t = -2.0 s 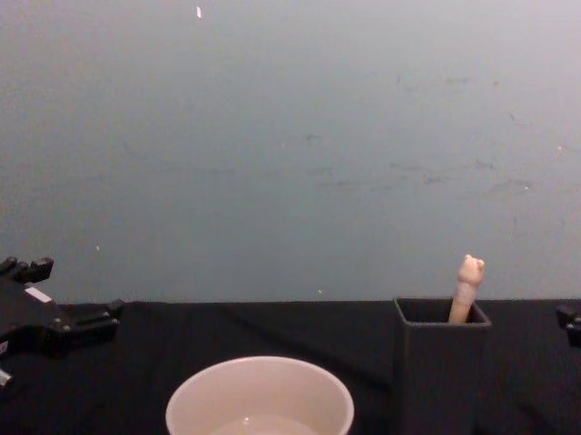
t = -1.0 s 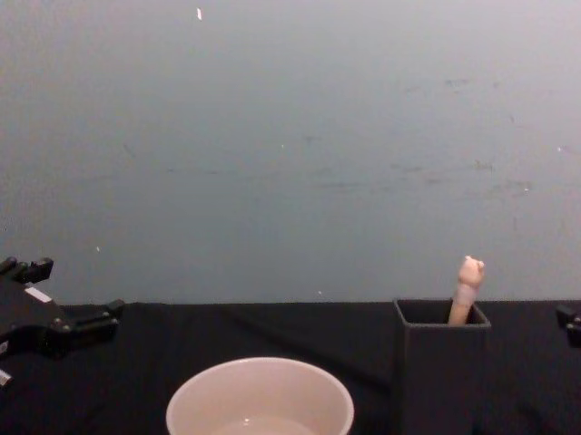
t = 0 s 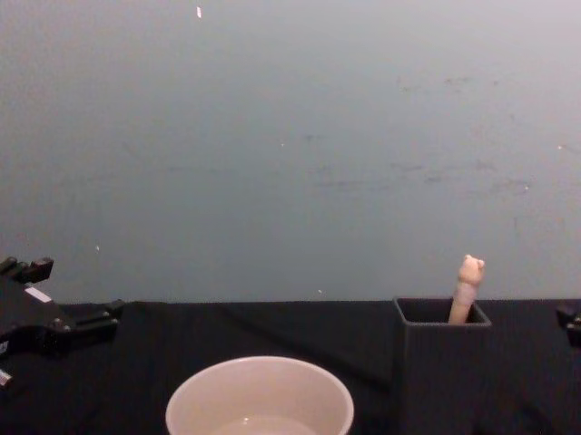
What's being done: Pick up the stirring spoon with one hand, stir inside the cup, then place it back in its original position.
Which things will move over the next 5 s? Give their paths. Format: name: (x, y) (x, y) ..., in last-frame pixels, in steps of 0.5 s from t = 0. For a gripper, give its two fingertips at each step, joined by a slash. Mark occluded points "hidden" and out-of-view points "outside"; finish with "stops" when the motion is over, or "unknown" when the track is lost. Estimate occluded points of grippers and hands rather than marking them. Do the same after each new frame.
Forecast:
metal spoon with beige bear handle: (450, 349) (450, 349) (450, 349) (450, 349) (450, 349) (450, 349) (450, 349) (451, 349) (449, 345) (444, 316) (451, 246)
robot's right gripper: (568, 315)/outside (566, 308)/outside (545, 297)/outside (473, 299)/(532, 277) (428, 285)/(488, 273) (419, 279)/(479, 267) (423, 278)/(475, 268) (438, 274)/(462, 270) (440, 274)/(453, 271) (432, 244)/(446, 240) (445, 161)/(458, 157)

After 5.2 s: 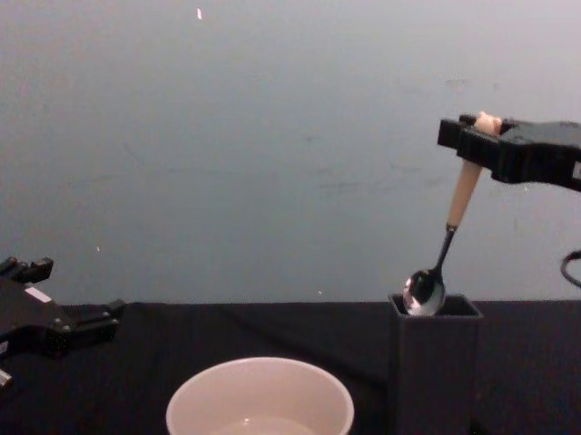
metal spoon with beige bear handle: (454, 217) (419, 192) (346, 226) (305, 285) (282, 335) (292, 343) (302, 350) (290, 377) (260, 361) (271, 344) (293, 352)
robot's right gripper: (448, 133)/(462, 130) (421, 99)/(435, 96) (337, 130)/(350, 125) (279, 213)/(292, 204) (250, 259)/(263, 248) (237, 274)/(250, 262) (268, 271)/(281, 260) (263, 299)/(275, 284) (217, 284)/(231, 270) (243, 266)/(257, 255) (268, 269)/(281, 258)

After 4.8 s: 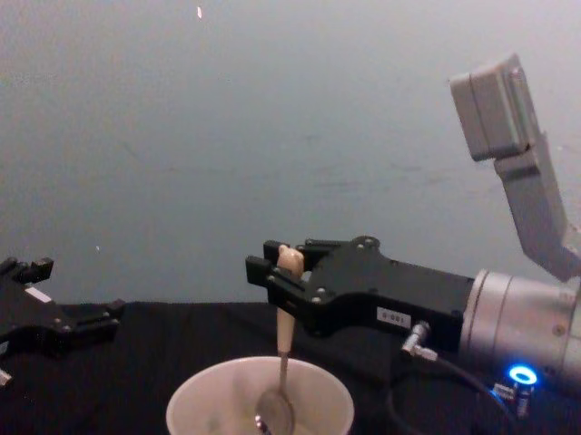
metal spoon with beige bear handle: (284, 343) (306, 366) (296, 362) (278, 352) (286, 346) (303, 361) (278, 376) (250, 356) (265, 343) (291, 349) (305, 357)
robot's right gripper: (256, 267)/(269, 255) (283, 281)/(295, 268) (243, 301)/(256, 287) (232, 272)/(246, 261) (255, 269)/(268, 258) (286, 274)/(300, 263) (253, 299)/(267, 285) (214, 273)/(229, 262) (239, 266)/(253, 256) (268, 266)/(281, 257) (290, 294)/(303, 283)

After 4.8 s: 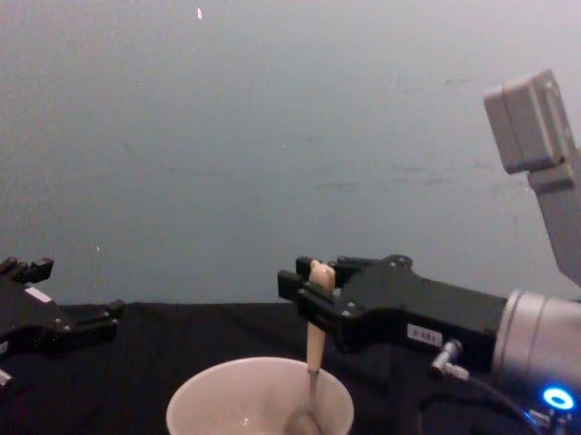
metal spoon with beige bear handle: (313, 360) (292, 353) (271, 346) (265, 341) (282, 326) (322, 275) (393, 195) (442, 192) (473, 214) (456, 260) (443, 305)
robot's right gripper: (288, 281)/(301, 271) (271, 295)/(285, 285) (224, 277)/(239, 267) (246, 263)/(260, 255) (253, 258)/(268, 250) (296, 180)/(310, 173) (380, 91)/(393, 85) (452, 92)/(464, 87) (466, 120)/(478, 115) (443, 169)/(455, 164) (427, 218)/(438, 212)

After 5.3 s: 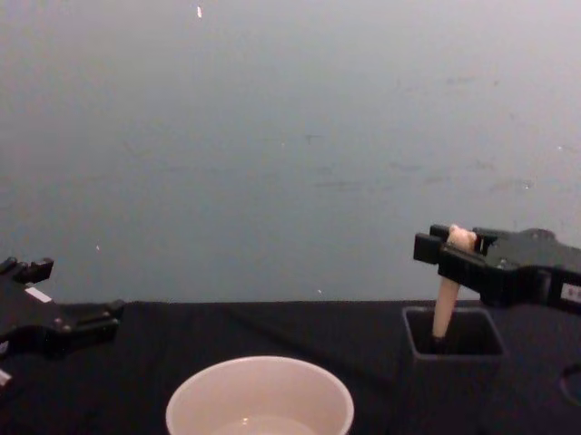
metal spoon with beige bear handle: (440, 327) (439, 334) (443, 339) (446, 346) (447, 351) (450, 351) stops
robot's right gripper: (424, 243)/(435, 236) (424, 253)/(435, 246) (427, 260)/(439, 253) (429, 270)/(440, 263) (429, 275)/(440, 269) (420, 278)/(443, 264) (408, 285)/(454, 258) (413, 255)/(464, 229) (491, 200)/(559, 184) (490, 306)/(557, 283) (490, 309)/(556, 286)

